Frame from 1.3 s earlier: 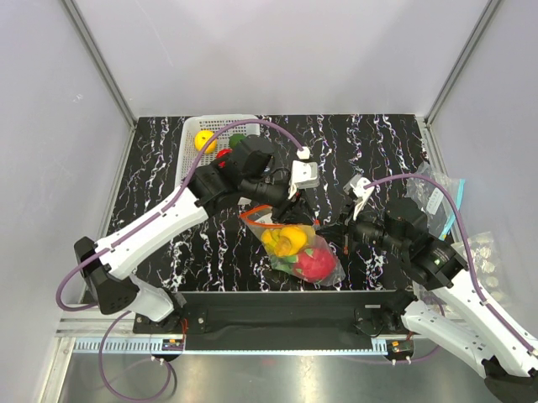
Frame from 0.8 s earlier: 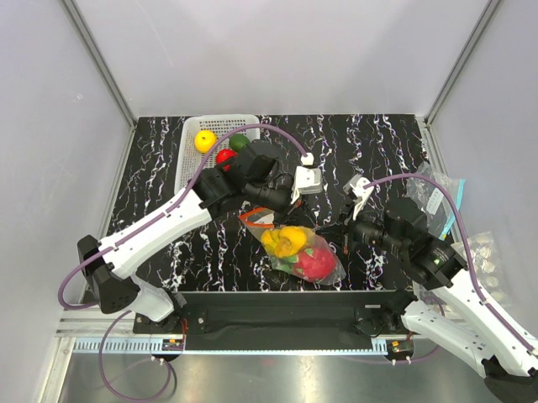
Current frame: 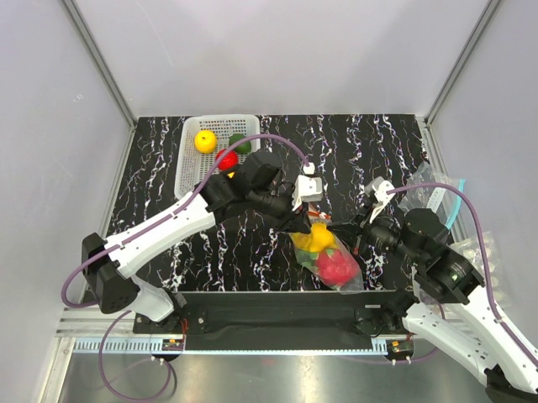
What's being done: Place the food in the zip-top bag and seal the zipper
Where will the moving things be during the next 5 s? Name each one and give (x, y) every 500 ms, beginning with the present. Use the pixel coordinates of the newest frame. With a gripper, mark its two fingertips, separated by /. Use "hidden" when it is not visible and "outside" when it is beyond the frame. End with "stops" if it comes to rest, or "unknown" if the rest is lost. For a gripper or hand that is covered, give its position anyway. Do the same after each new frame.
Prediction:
clear zip-top bag with orange zipper: (324, 254) (320, 252) (318, 253) (317, 253) (314, 252) (311, 250) (308, 250) (282, 249) (289, 254) (296, 253) (313, 244)
yellow bell pepper: (313, 238) (309, 236) (307, 236) (305, 236) (303, 238) (300, 241) (297, 242) (268, 245) (277, 250) (285, 250) (299, 239)
red dragon fruit: (333, 265) (326, 265) (324, 265) (324, 265) (326, 264) (328, 264) (326, 264) (301, 260) (308, 269) (318, 264) (332, 253)
robot's left gripper: (311, 227)/(311, 231) (312, 204)/(312, 229) (320, 203)/(317, 224) (321, 224)/(320, 226) (321, 222)/(320, 224) (319, 221)/(318, 223) (315, 223)/(314, 225) (301, 223)/(301, 225) (301, 229)/(301, 230) (305, 228)/(305, 229) (304, 220)/(304, 222)
robot's right gripper: (327, 224)/(327, 224) (325, 227)/(325, 227) (323, 228)/(323, 228) (322, 228)/(322, 228) (331, 226)/(331, 226) (323, 225)/(330, 217) (315, 229)/(322, 221) (306, 232)/(313, 222) (296, 239)/(300, 230) (312, 233)/(312, 233) (339, 221)/(339, 221)

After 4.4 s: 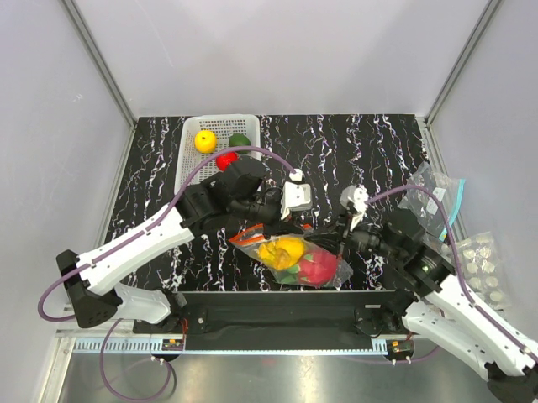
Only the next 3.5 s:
clear zip-top bag with orange zipper: (292, 255) (308, 246) (334, 238) (350, 233) (317, 219) (290, 207) stops
yellow bell pepper: (281, 253) (295, 242) (318, 234) (334, 227) (303, 214) (277, 203) stops
red dragon fruit: (314, 267) (328, 256) (351, 248) (364, 242) (332, 230) (305, 220) stops
robot's left gripper: (304, 228)/(304, 230) (304, 223)/(304, 225) (302, 215)/(302, 217) (298, 206)/(299, 207) (260, 175)/(261, 176) (235, 164)/(259, 179) (202, 169)/(231, 179) (207, 220)/(232, 231)
robot's right gripper: (305, 235)/(305, 235) (326, 225)/(326, 225) (383, 210)/(383, 210) (400, 210)/(400, 210) (347, 193)/(347, 193) (329, 189)/(357, 188) (371, 195)/(402, 198) (402, 218)/(433, 225)

